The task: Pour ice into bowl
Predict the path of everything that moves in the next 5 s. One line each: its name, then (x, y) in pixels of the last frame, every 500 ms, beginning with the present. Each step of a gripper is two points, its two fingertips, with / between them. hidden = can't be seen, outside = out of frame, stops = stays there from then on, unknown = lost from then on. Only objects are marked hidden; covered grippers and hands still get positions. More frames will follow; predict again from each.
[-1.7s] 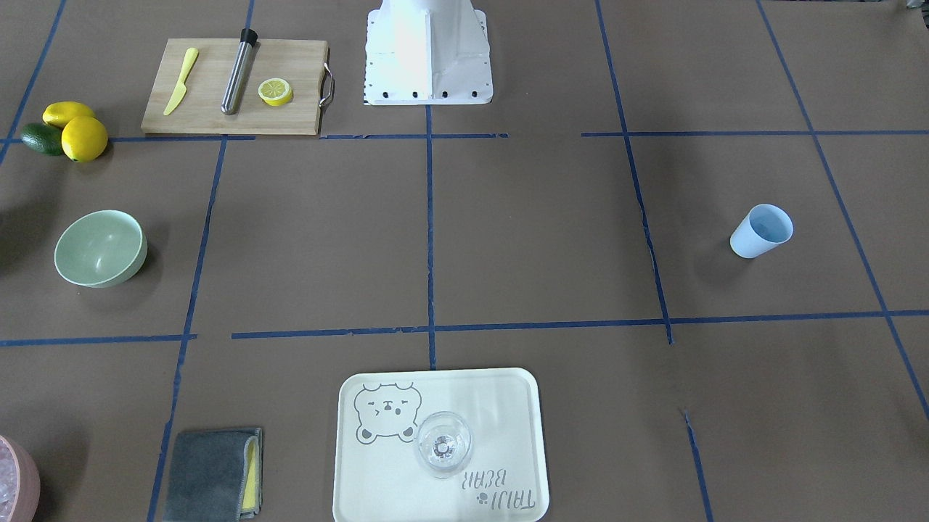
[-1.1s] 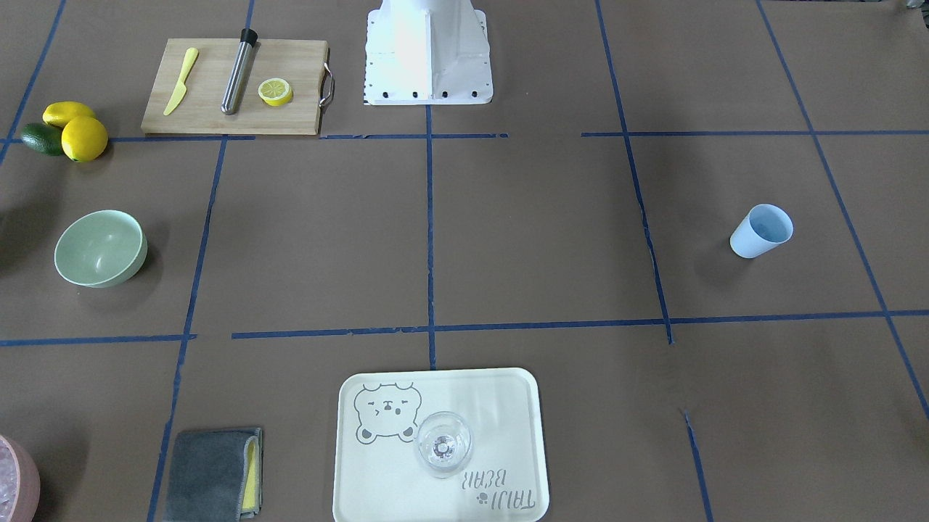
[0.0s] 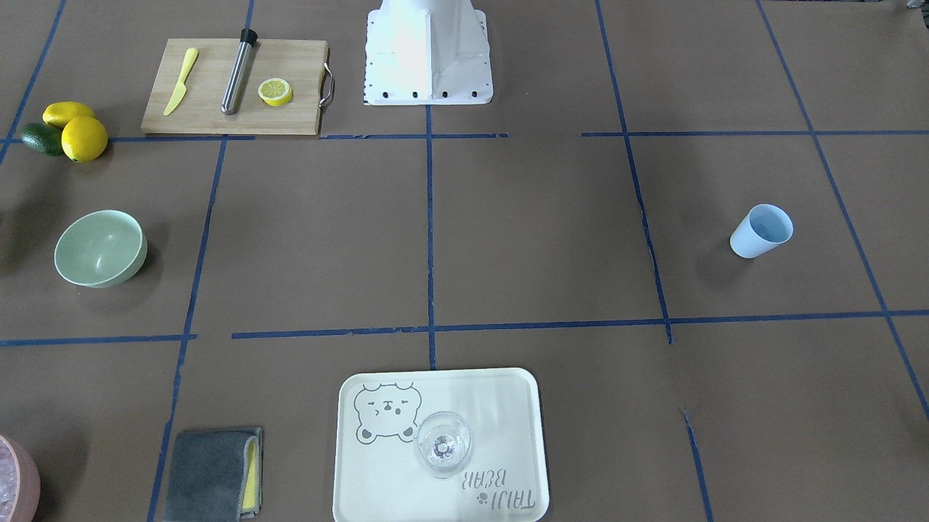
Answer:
light green bowl: (100, 248) (100, 248) (100, 248) (100, 248) (100, 248) (101, 248) (102, 248) (104, 248) (157, 243) (220, 237) (300, 229)
robot's left gripper: outside outside/(904, 148) (886, 156)/(830, 146) (866, 156)/(811, 149) (875, 151)/(817, 144) (885, 137)/(825, 131) (886, 133)/(827, 128) (885, 133)/(826, 128) (862, 138)/(806, 134) (841, 138)/(788, 135) (813, 168)/(767, 168)
robot's right gripper: outside outside outside outside (36, 215)/outside (77, 229)/(29, 230) (88, 245)/(42, 244) (80, 248)/(67, 248) (96, 237)/(94, 237) (153, 235)/(151, 235) (275, 234)/(273, 234)

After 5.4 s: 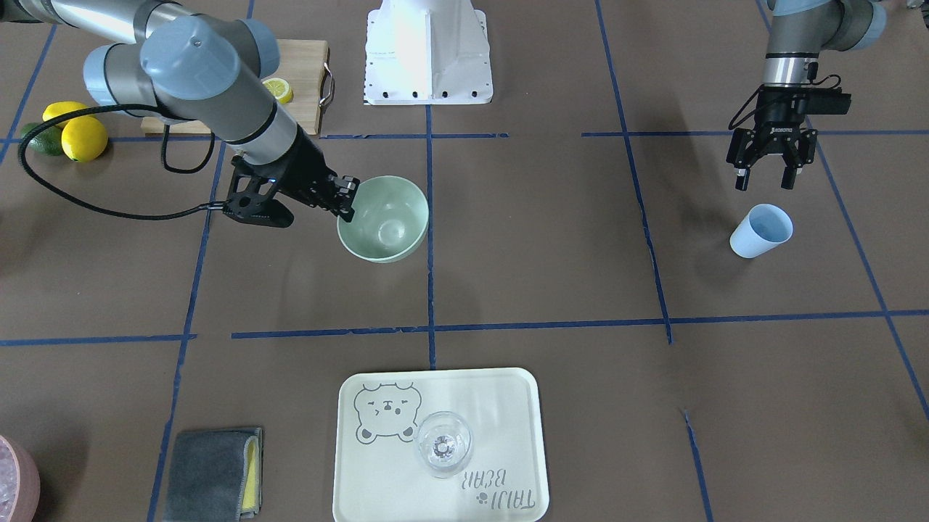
light green bowl: (383, 219) (431, 207) (459, 202) (476, 201) (493, 201) (513, 209) (532, 216) (539, 222) stops
light blue cup: (761, 231) (761, 231) (761, 233) (763, 237) (764, 240) (766, 234) (767, 228) (742, 221) (699, 209) (653, 193) (627, 183)
clear ice cubes: hidden hidden hidden hidden (762, 241) (765, 235) (767, 228) (742, 222) (698, 211) (652, 195) hidden
robot's left gripper: (786, 189)/(743, 190) (777, 209)/(734, 211) (774, 218)/(731, 221) (786, 233)/(741, 239) (781, 253)/(743, 258) (790, 260)/(752, 262) (794, 249)/(753, 249) (770, 240)/(728, 237) (704, 237)/(662, 229) (665, 216)/(622, 216) (651, 187)/(613, 199)
robot's right gripper: (350, 218)/(347, 218) (402, 202)/(399, 202) (434, 205)/(432, 205) (451, 201)/(449, 201) (455, 198)/(452, 198) (468, 200)/(465, 199) (496, 214)/(494, 214) (520, 216)/(498, 214) (501, 220)/(450, 215) (424, 216)/(374, 214) (406, 219)/(356, 216)

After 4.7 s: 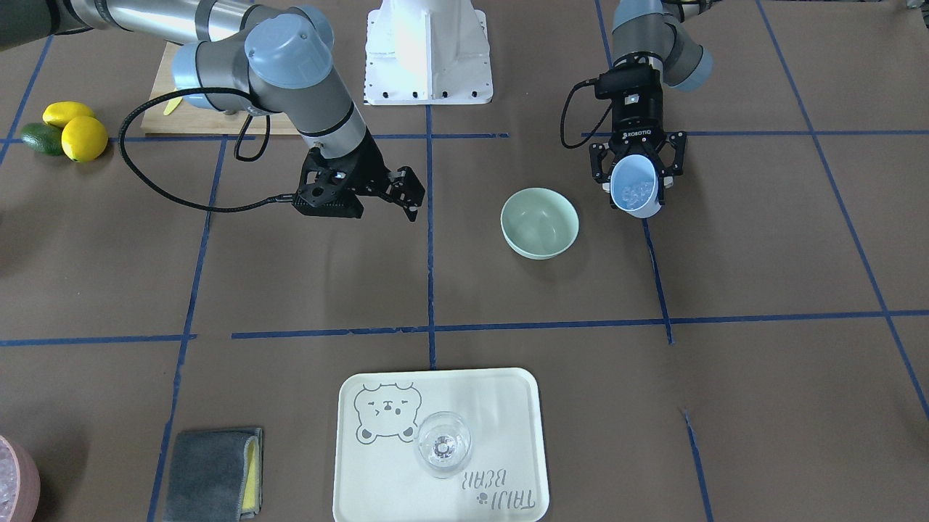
light blue cup: (636, 187) (622, 181) (608, 174) (605, 170) (612, 167) (611, 165) (610, 164) (608, 163) (620, 167) (635, 173) (667, 175)
clear ice cubes: (634, 190) hidden hidden hidden (540, 215) (539, 220) (538, 225) stops
robot's left gripper: (662, 205)/(619, 209) (631, 181)/(597, 196) (611, 173)/(589, 194) (609, 176)/(598, 197) (612, 169)/(613, 191) (611, 167)/(614, 189) (612, 166)/(614, 188) (609, 165)/(609, 187) (604, 165)/(601, 185) (615, 180)/(605, 194) (681, 189)/(657, 195)

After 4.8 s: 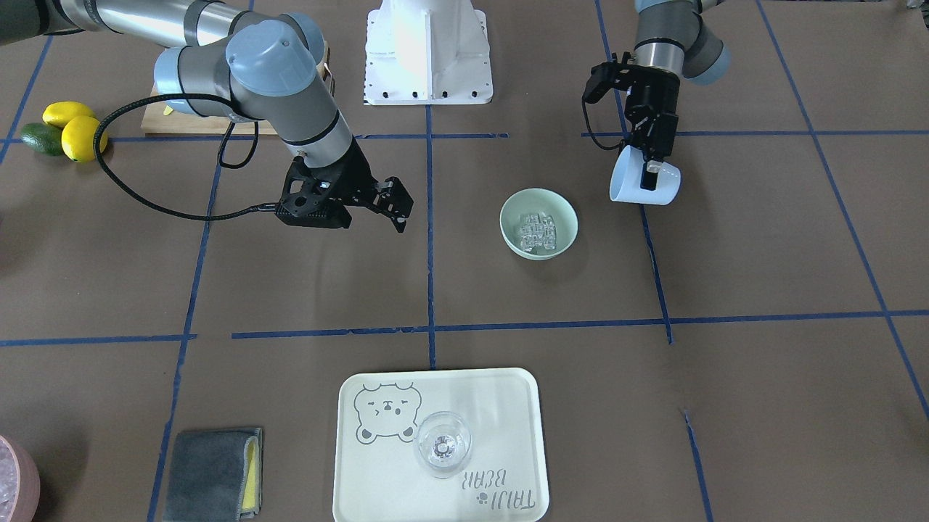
light green bowl: (539, 223) (539, 223) (539, 223) (539, 223) (539, 223) (539, 223) (539, 223) (540, 223) (543, 222) (546, 222) (511, 219)
light blue cup: (644, 177) (707, 172) (765, 167) (763, 172) (760, 177) (758, 186) (756, 195) (757, 202) (763, 207) stops
clear ice cubes: (537, 232) (537, 232) (537, 232) (537, 232) (537, 232) (537, 232) (537, 232) (538, 232) (542, 233) (545, 233) (513, 231)
robot's left gripper: (648, 191)/(631, 199) (745, 178)/(709, 182) (789, 185)/(746, 186) (795, 190)/(754, 188) (774, 197)/(739, 191) (766, 212)/(733, 208) (767, 218)/(733, 216) (774, 218)/(740, 217) (782, 223)/(747, 223) (791, 226)/(756, 228) (786, 229)/(751, 231)
robot's right gripper: (401, 228)/(351, 225) (402, 227)/(352, 224) (403, 225)/(353, 222) (407, 221)/(358, 218) (460, 220)/(409, 219) (502, 224)/(452, 222) (524, 226)/(475, 223) (514, 227)/(485, 225) (511, 227)/(509, 227) (510, 226)/(507, 226) (445, 215)/(443, 215)

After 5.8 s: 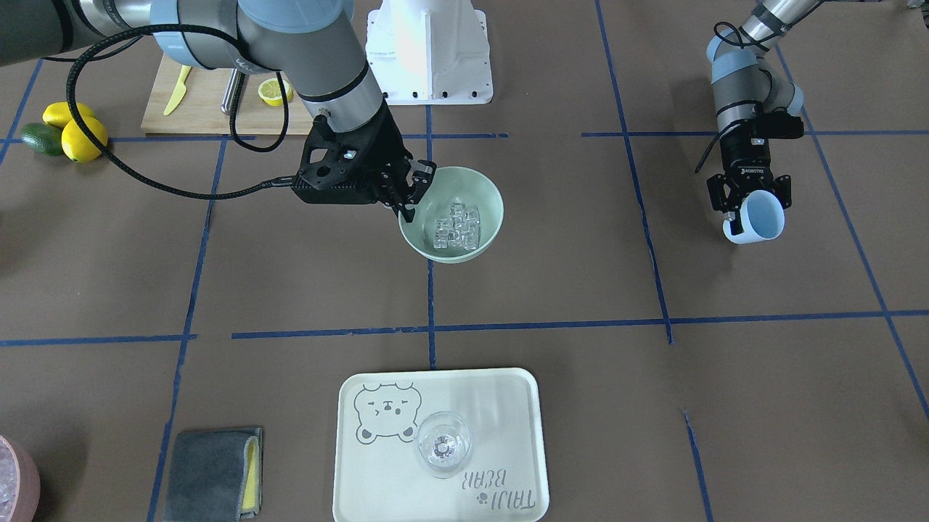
light green bowl: (451, 215) (393, 205) (334, 196) (291, 191) (251, 188) (207, 194) (163, 201) (126, 215) (99, 238) (87, 244) (84, 244)
clear ice cubes: (457, 226) (401, 218) (344, 209) (301, 204) (261, 201) (218, 206) (176, 213) (139, 226) (113, 247) (101, 251) (99, 251)
robot's left gripper: (774, 233)/(741, 234) (774, 234)/(739, 234) (777, 233)/(737, 233) (788, 232)/(740, 233) (794, 231)/(745, 231) (806, 222)/(754, 221) (837, 228)/(777, 227) (881, 231)/(811, 231) outside/(853, 225) outside/(922, 223) outside
robot's right gripper: (410, 218)/(407, 218) (381, 215)/(378, 215) (299, 203)/(296, 203) (242, 193)/(240, 193) (212, 194)/(209, 195) (179, 195)/(176, 195) (133, 196)/(131, 196) (88, 228)/(85, 228) (64, 251)/(61, 251) (45, 247)/(8, 249) outside

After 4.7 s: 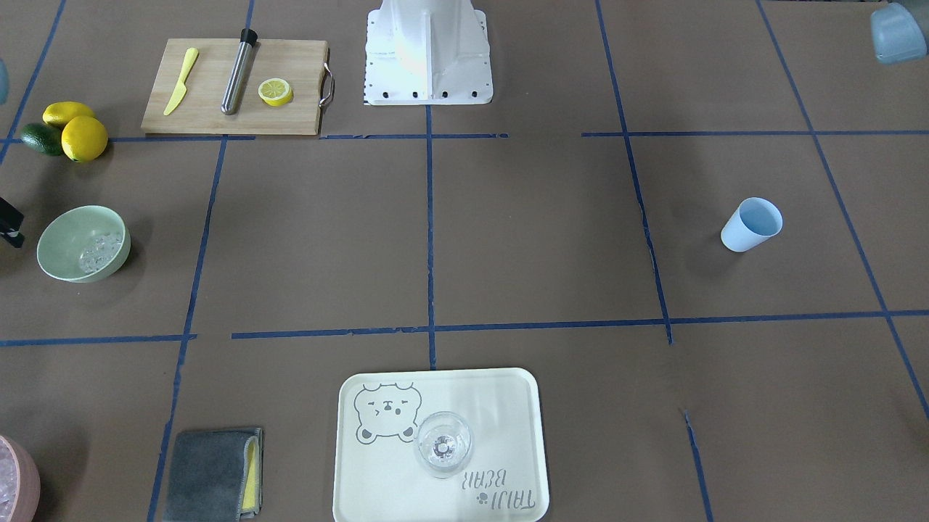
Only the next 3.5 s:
robot's right gripper: (20, 244)/outside outside outside outside outside outside outside outside

